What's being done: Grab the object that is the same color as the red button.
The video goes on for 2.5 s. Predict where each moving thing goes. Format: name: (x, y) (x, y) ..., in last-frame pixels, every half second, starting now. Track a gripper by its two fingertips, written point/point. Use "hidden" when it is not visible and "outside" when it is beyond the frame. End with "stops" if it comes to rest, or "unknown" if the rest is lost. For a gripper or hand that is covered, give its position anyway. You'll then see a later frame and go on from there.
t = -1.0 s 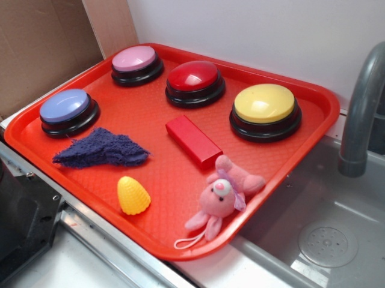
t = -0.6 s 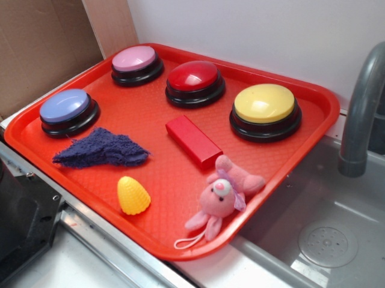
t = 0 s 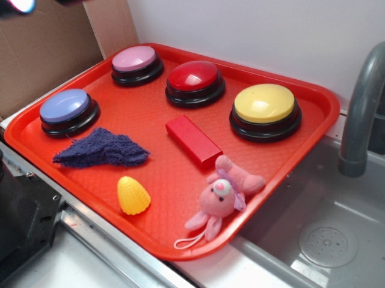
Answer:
robot's right gripper: (42, 23)/(94, 11) (113, 92)/(177, 80) (155, 128)/(213, 116) (172, 146)/(224, 134) (178, 158)/(228, 148) (190, 164)/(228, 156)

